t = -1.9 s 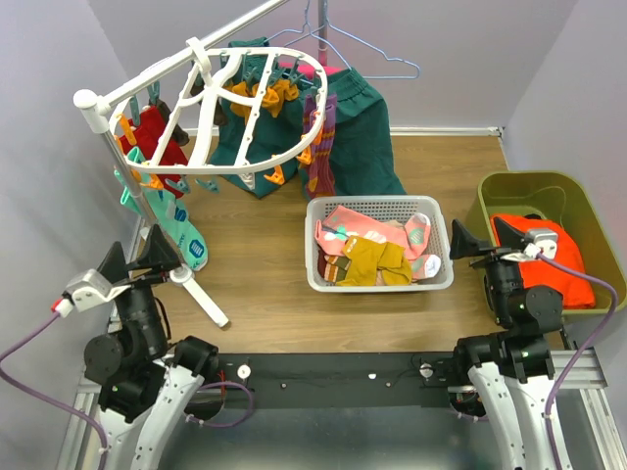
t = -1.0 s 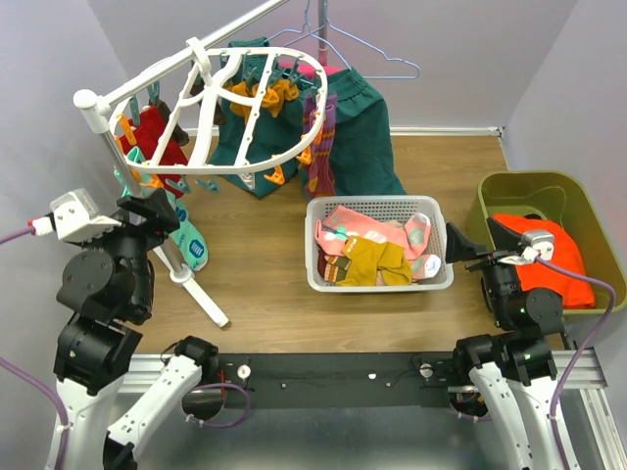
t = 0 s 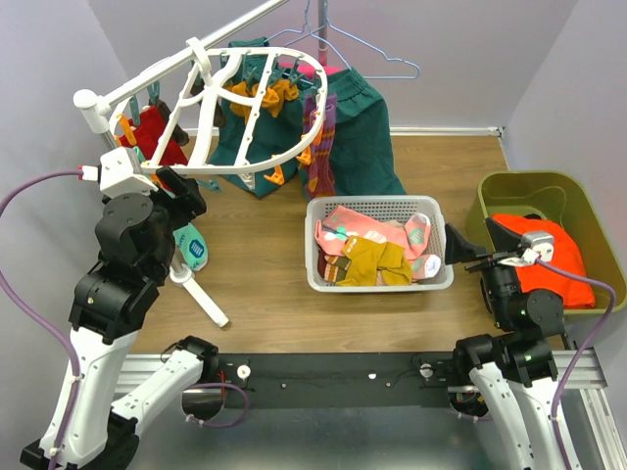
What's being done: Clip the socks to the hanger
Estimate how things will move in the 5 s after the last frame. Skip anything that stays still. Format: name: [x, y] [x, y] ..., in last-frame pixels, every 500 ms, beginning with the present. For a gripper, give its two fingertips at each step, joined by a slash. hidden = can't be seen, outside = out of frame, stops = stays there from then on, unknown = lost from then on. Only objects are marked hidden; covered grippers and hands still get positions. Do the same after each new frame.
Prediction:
mustard yellow sock: [362, 260] [362, 260] [362, 260] [362, 260] [362, 260] [362, 260] [362, 260] [362, 260] [362, 260] [351, 253] [350, 253]
robot's left gripper: [162, 192]/[193, 179] [165, 187]/[195, 174] [163, 187]/[191, 174] [165, 182]/[187, 173] [170, 178]/[179, 174] [178, 175]/[187, 172] [191, 178]/[199, 175] [193, 179]/[201, 177] stops
robot's right gripper: [450, 222]/[487, 217] [449, 223]/[485, 217] [448, 223]/[485, 218] [448, 224]/[485, 218] [448, 224]/[485, 218] [438, 224]/[474, 215] [392, 209]/[418, 201] [350, 249]/[368, 239] [350, 252]/[358, 246] [355, 226]/[356, 226] [348, 236]/[348, 236]

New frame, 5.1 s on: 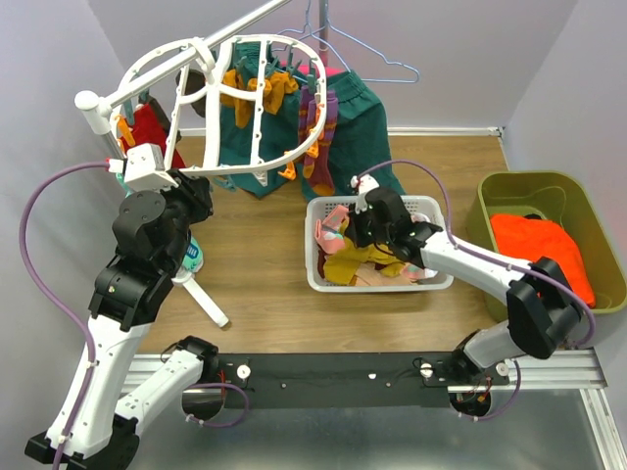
mustard yellow sock: [350, 254] [357, 213] [347, 221] [305, 250] [259, 244] [240, 227] [236, 226] [233, 225] stops
mustard yellow sock: [382, 258] [345, 244] [348, 266] stops
robot's right gripper: [347, 230]/[347, 230] [359, 186]/[359, 186] [345, 187]/[345, 187] [283, 244]/[283, 244] [243, 226]/[243, 226] [231, 208]/[231, 208] [226, 202]/[226, 202] stops

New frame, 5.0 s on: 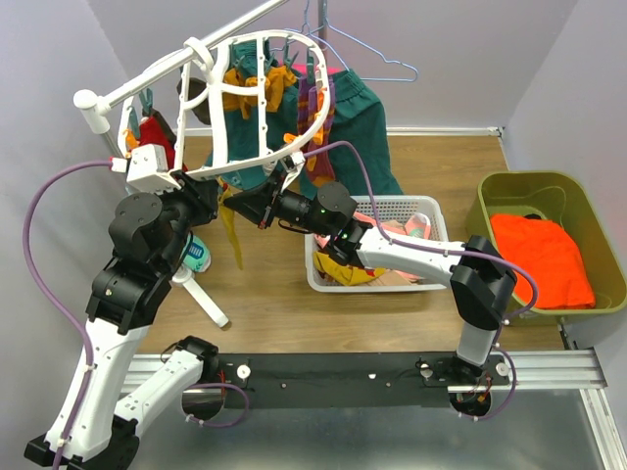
robot's left gripper: [208, 182]/[215, 181] [208, 183]/[216, 181] [208, 184]/[216, 182] [212, 182]/[220, 181] [211, 182]/[219, 181] [214, 181]/[222, 181] [215, 181]/[223, 181] [210, 187]/[233, 187] [197, 186]/[228, 186] [207, 196]/[231, 196] [214, 190]/[233, 187]
robot's right gripper: [225, 200]/[225, 200] [225, 200]/[225, 200] [225, 203]/[225, 203] [222, 203]/[222, 203] [221, 203]/[221, 203] [221, 201]/[221, 201] [221, 201]/[221, 201] [220, 199]/[220, 199] [223, 216]/[231, 201] [249, 233]/[257, 215] [263, 239]/[273, 220]

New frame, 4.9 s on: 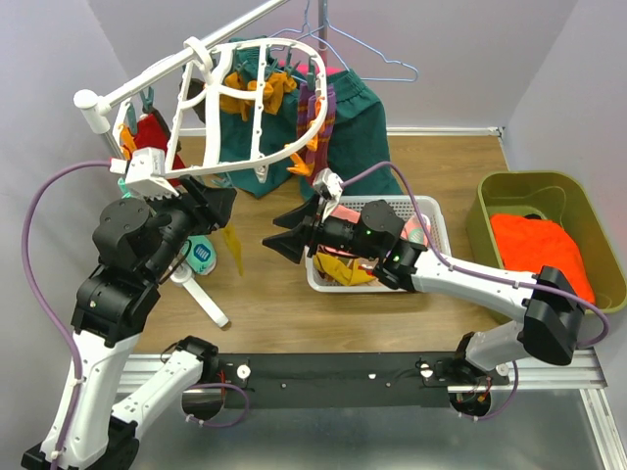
mustard yellow sock: [229, 231] [211, 222] [221, 227] [216, 221] [218, 218] [220, 227] [216, 219] [219, 227] [216, 220] [215, 223] [210, 219]
robot's left gripper: [214, 191]/[234, 188] [200, 181]/[211, 178] [204, 180]/[208, 179] [203, 180]/[208, 178] [202, 180]/[206, 179] [202, 180]/[206, 179] [200, 180]/[205, 179] [191, 181]/[206, 177] [202, 184]/[226, 178] [199, 181]/[221, 174] [199, 180]/[217, 175]
robot's right gripper: [263, 239]/[273, 220] [263, 243]/[271, 223] [248, 232]/[255, 210] [229, 210]/[239, 187] [220, 201]/[234, 174] [217, 196]/[226, 175] [219, 194]/[221, 186] [219, 194]/[221, 187] [216, 191]/[219, 185] stops

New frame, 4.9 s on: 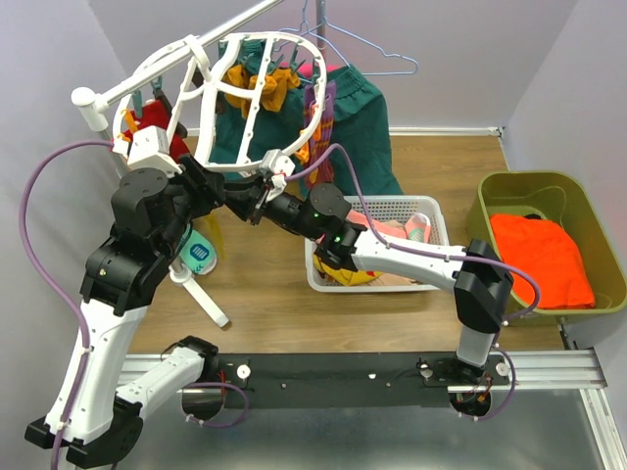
mustard yellow sock: [347, 269] [347, 269] [347, 269] [347, 269] [347, 269] [347, 269] [348, 267] [351, 249] [359, 217] [391, 213] [400, 229]
robot's left gripper: [200, 180]/[220, 174] [202, 178]/[213, 174] [203, 176]/[213, 173] [204, 175]/[213, 172] [204, 175]/[212, 173] [205, 175]/[213, 173] [206, 175]/[214, 173] [207, 175]/[214, 173] [211, 174]/[217, 172] stops
robot's right gripper: [212, 192]/[216, 186] [212, 193]/[216, 186] [209, 212]/[223, 188] [260, 235]/[282, 208] [341, 246]/[364, 235] [359, 259]/[382, 253] [373, 261]/[387, 259] [377, 236]/[377, 236] [359, 176]/[359, 176] [418, 177]/[418, 177] [380, 239]/[380, 239]

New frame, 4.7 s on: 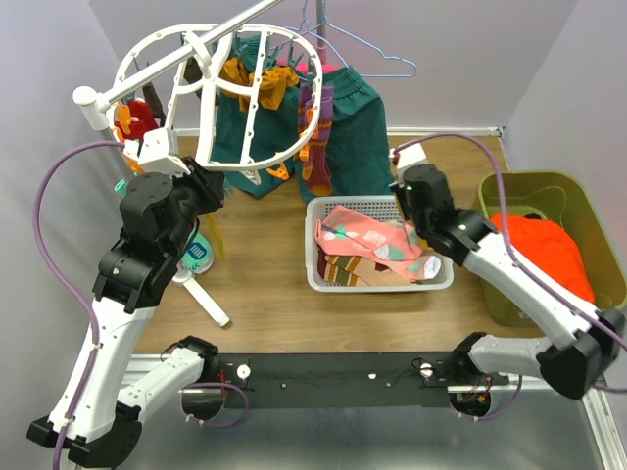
mustard yellow sock: [412, 220] [392, 235] [371, 249] [370, 251] [369, 249] [360, 243] [291, 242] [256, 240] [247, 224] stops
robot's right gripper: [411, 192]/[411, 192] [352, 242]/[358, 239] [335, 246]/[351, 235] [329, 253]/[340, 240] [329, 253]/[333, 248] [329, 230]/[329, 230] [271, 227]/[271, 227] [242, 222]/[242, 222] [237, 207]/[237, 207] [234, 208]/[234, 208] [233, 204]/[233, 204]

